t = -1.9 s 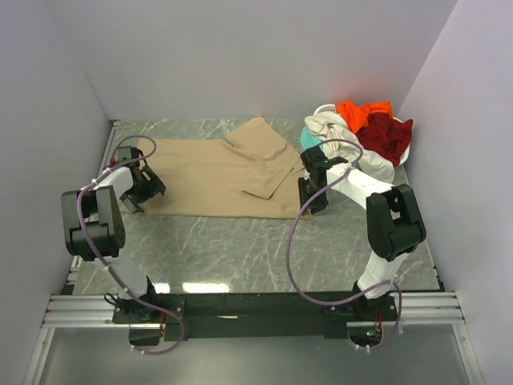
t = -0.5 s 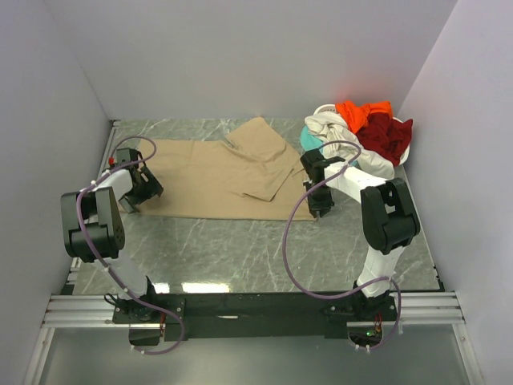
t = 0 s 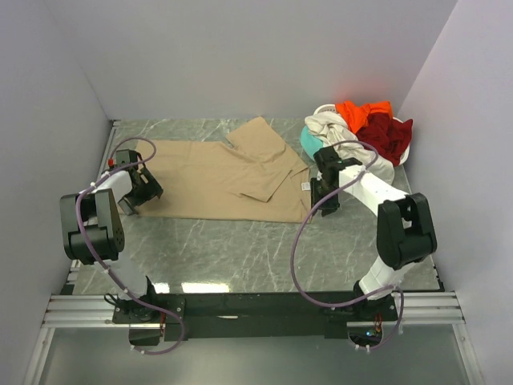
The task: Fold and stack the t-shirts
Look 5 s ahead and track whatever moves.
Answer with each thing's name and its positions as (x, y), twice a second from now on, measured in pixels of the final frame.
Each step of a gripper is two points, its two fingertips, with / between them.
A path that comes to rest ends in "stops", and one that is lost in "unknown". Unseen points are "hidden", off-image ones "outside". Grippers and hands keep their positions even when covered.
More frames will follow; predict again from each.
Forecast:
robot's left gripper: (137, 212)/(158, 197) (137, 212)/(158, 198) (137, 212)/(158, 198) (136, 213)/(157, 199) (135, 213)/(157, 199) (136, 213)/(158, 200) (139, 210)/(161, 195) (150, 215)/(170, 200) stops
robot's right gripper: (313, 214)/(322, 215) (306, 222)/(313, 223) (306, 222)/(311, 223) (312, 221)/(312, 221) (318, 217)/(318, 217) (308, 206)/(319, 207) (269, 201)/(278, 200) (264, 202)/(273, 201) (262, 199)/(269, 199) (263, 197)/(263, 197) (252, 178)/(252, 178)

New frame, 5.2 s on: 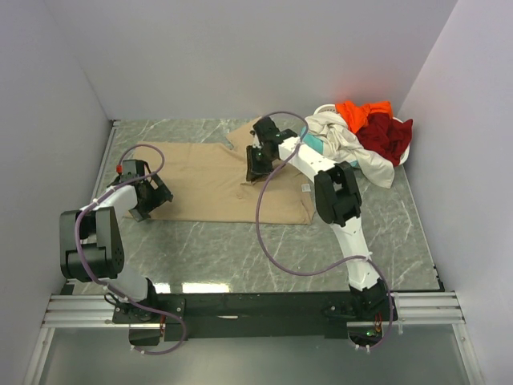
tan t-shirt: (222, 179) (222, 179) (222, 179) (222, 179) (223, 191) (224, 204) (224, 204) (224, 208) (224, 221) (224, 229) (224, 229)
robot's left gripper: (150, 216)/(170, 201) (149, 216)/(170, 201) (150, 210)/(170, 195) (153, 207)/(172, 191) (155, 228)/(171, 207) (153, 231)/(169, 209) (158, 219)/(175, 199) (156, 223)/(172, 203) (153, 240)/(166, 217) (143, 226)/(158, 203) (132, 196)/(150, 175)
robot's right gripper: (247, 179)/(252, 180) (237, 167)/(248, 168) (267, 200)/(277, 200) (272, 202)/(281, 202) (278, 216)/(287, 217) (282, 223)/(291, 223) (281, 211)/(291, 211) (285, 226)/(294, 226) (283, 246)/(293, 246) (281, 218)/(291, 217) (276, 153)/(286, 154)

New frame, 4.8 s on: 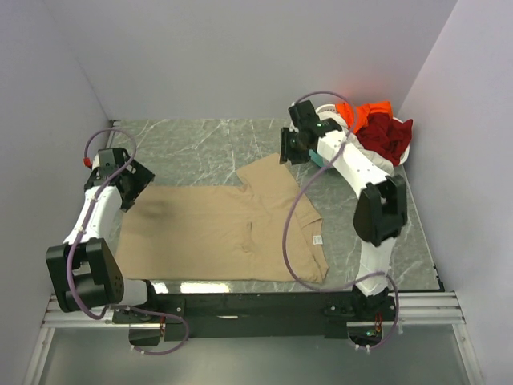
tan t-shirt: (224, 229) (224, 229) (224, 229) (224, 229) (224, 229) (224, 229) (224, 229) (224, 227) (224, 226) (225, 223) (228, 204)
robot's left gripper: (134, 201)/(151, 180) (133, 196)/(152, 176) (133, 193)/(152, 174) (133, 194)/(152, 175) (127, 193)/(145, 178) (124, 188)/(134, 181) (127, 192)/(135, 187) (127, 188)/(134, 183) (132, 184)/(132, 183) (132, 183)/(132, 183) (135, 165)/(135, 165)
robot's right gripper: (280, 163)/(290, 163) (272, 147)/(281, 147) (272, 149)/(281, 149) (273, 156)/(281, 156) (278, 157)/(278, 157) (285, 159)/(285, 159) (285, 159)/(285, 159) (285, 159)/(285, 159) (285, 160)/(285, 160) (286, 148)/(286, 148) (291, 123)/(291, 123)

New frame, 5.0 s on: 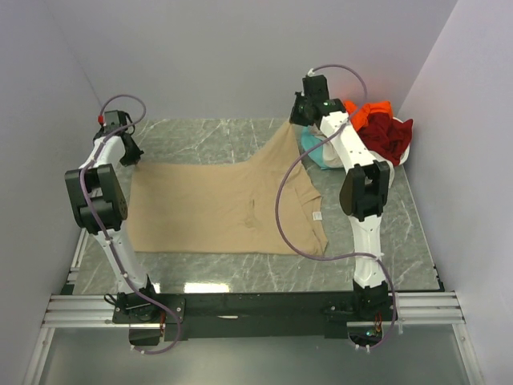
tan t-shirt: (228, 202) (228, 204) (227, 213) (226, 216) stops
robot's left gripper: (136, 163)/(136, 163) (137, 180)/(137, 180) (130, 188)/(130, 188) (126, 190)/(126, 190) (128, 203)/(128, 203) (117, 218)/(133, 207) (126, 202)/(142, 191) (138, 211)/(154, 200) stops
robot's right gripper: (291, 121)/(291, 121) (297, 143)/(297, 143) (299, 173)/(299, 173) (305, 181)/(305, 181) (307, 205)/(307, 205) (304, 223)/(307, 223) (295, 207)/(309, 208) (278, 188)/(290, 189) (276, 192)/(287, 193) (277, 197)/(282, 197) (275, 204)/(275, 204)

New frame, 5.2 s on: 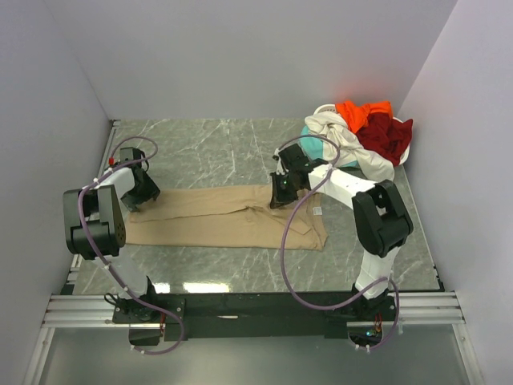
robot's right gripper: (271, 207)/(271, 207) (267, 216)/(267, 216) (267, 188)/(277, 188) (271, 196)/(280, 196) (272, 195)/(274, 195) (273, 196)/(273, 196) (273, 202)/(273, 202) (264, 212)/(264, 212) (260, 222)/(260, 222) (256, 231)/(256, 231) (249, 228)/(258, 225)

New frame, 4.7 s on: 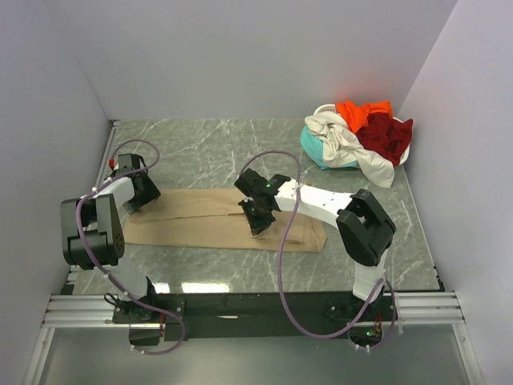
robot's right gripper: (253, 233)/(255, 233) (268, 204)/(279, 202) (301, 174)/(311, 175) (303, 176)/(311, 176) (308, 183)/(308, 183) (313, 189)/(313, 189) (316, 187)/(316, 187) (317, 183)/(317, 183) (320, 171)/(327, 174) (302, 185)/(309, 187) (307, 187)/(309, 188)

